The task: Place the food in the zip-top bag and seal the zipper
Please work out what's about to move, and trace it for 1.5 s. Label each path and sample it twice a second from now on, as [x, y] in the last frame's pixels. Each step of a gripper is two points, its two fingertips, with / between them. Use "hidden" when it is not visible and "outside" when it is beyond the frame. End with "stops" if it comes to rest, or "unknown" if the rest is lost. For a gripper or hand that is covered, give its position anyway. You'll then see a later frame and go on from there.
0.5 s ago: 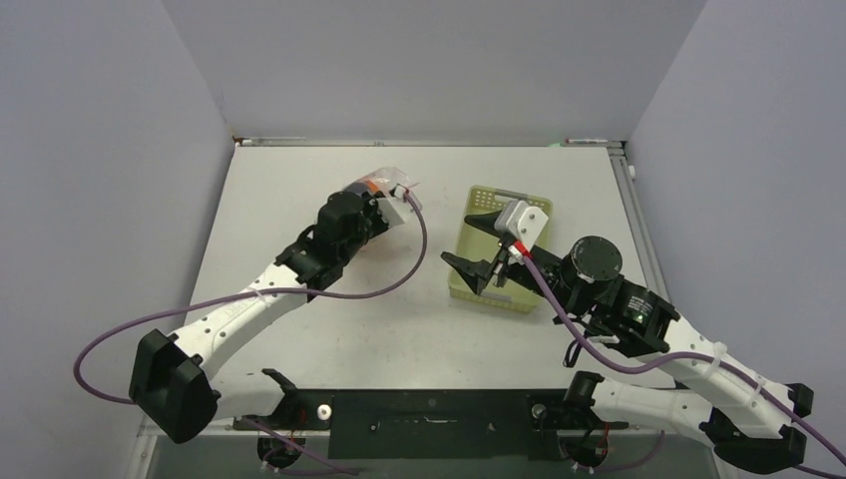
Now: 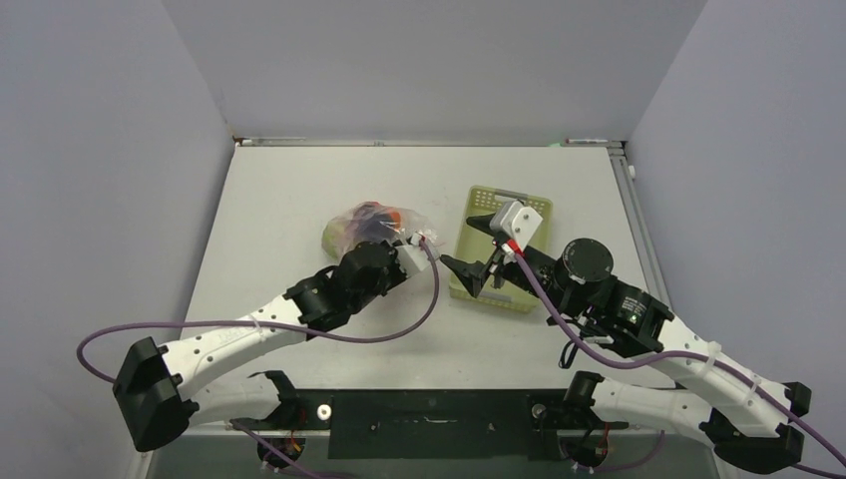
clear zip-top bag filled with food: [378, 237] [384, 271] [385, 278] [385, 278]
left gripper: [408, 247]/[414, 255] [407, 277]/[404, 290] [406, 277]/[390, 300] [372, 242]/[366, 277]
right gripper: [440, 257]/[467, 220] [458, 242]/[497, 212] [466, 236]/[510, 220] [491, 246]/[521, 245]

